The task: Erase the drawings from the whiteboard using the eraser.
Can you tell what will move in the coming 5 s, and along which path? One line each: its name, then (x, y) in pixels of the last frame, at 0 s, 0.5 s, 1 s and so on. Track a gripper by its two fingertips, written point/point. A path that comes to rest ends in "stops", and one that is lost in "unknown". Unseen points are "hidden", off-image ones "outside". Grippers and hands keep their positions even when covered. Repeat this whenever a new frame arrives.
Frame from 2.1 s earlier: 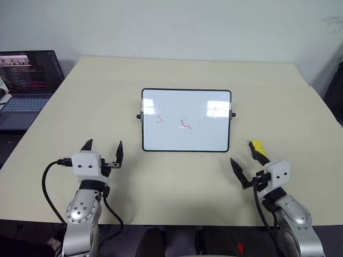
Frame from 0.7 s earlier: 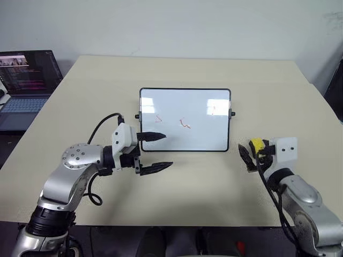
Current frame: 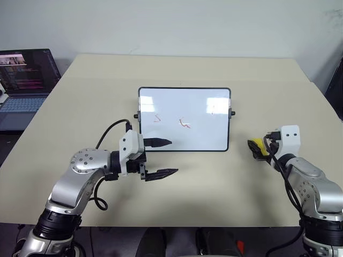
yellow and black eraser: (257, 148) (257, 147) (255, 145) (229, 140) (173, 120) (149, 116) (155, 116) hidden hidden hidden hidden
left gripper: (172, 142)/(178, 170) (170, 144)/(176, 171) (163, 144)/(172, 169) (139, 138)/(155, 158) (123, 137)/(140, 155) (125, 137)/(141, 155) (125, 135)/(141, 153) stops
right gripper: (248, 141)/(267, 135) (248, 141)/(266, 137) (246, 141)/(257, 138) (218, 138)/(230, 133) (164, 123)/(173, 113) (145, 121)/(151, 110) (152, 122)/(157, 111) (154, 116)/(160, 106) (156, 118)/(161, 108) (158, 120)/(162, 109) (158, 116)/(162, 105)

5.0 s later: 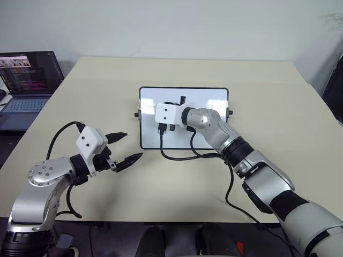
yellow and black eraser: hidden (172, 105) (202, 134) (191, 128) (183, 120) (186, 126) (186, 131) (187, 130) (186, 123) (198, 115) (210, 107)
left gripper: (128, 134)/(143, 153) (133, 126)/(148, 146) (139, 124)/(153, 144) (143, 127)/(155, 148) (147, 131)/(157, 153) (148, 132)/(158, 154) (149, 132)/(159, 154) (149, 133)/(159, 154) (151, 132)/(161, 154) (155, 128)/(166, 149) (160, 123)/(170, 144)
right gripper: (158, 116)/(162, 105) (162, 108)/(172, 99) (190, 136)/(200, 126) (183, 131)/(191, 122) (178, 124)/(186, 115) (182, 130)/(189, 120) (182, 136)/(188, 126) (182, 135)/(188, 125) (181, 126)/(189, 117) (192, 118)/(202, 110) (203, 109)/(214, 102)

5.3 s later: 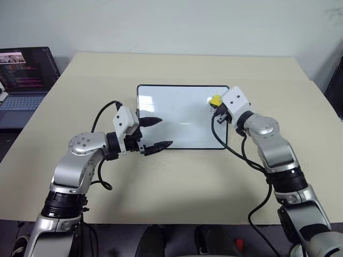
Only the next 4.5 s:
yellow and black eraser: (218, 103) (214, 110) (213, 120) (213, 110) (217, 116) (239, 137) (252, 144) (255, 146) stops
left gripper: (162, 120)/(173, 141) (162, 122)/(173, 144) (161, 123)/(173, 145) (161, 124)/(172, 146) (163, 126)/(174, 149) (179, 134)/(185, 161) (188, 136)/(191, 163) (169, 127)/(178, 150) (127, 131)/(147, 139) (99, 133)/(124, 135)
right gripper: (210, 104)/(221, 98) (207, 112)/(217, 105) (206, 123)/(217, 115) (206, 113)/(217, 105) (209, 117)/(220, 110) (232, 138)/(243, 133) (245, 143)/(258, 138) (240, 130)/(263, 124) (231, 148)/(253, 139) (227, 161)/(249, 152)

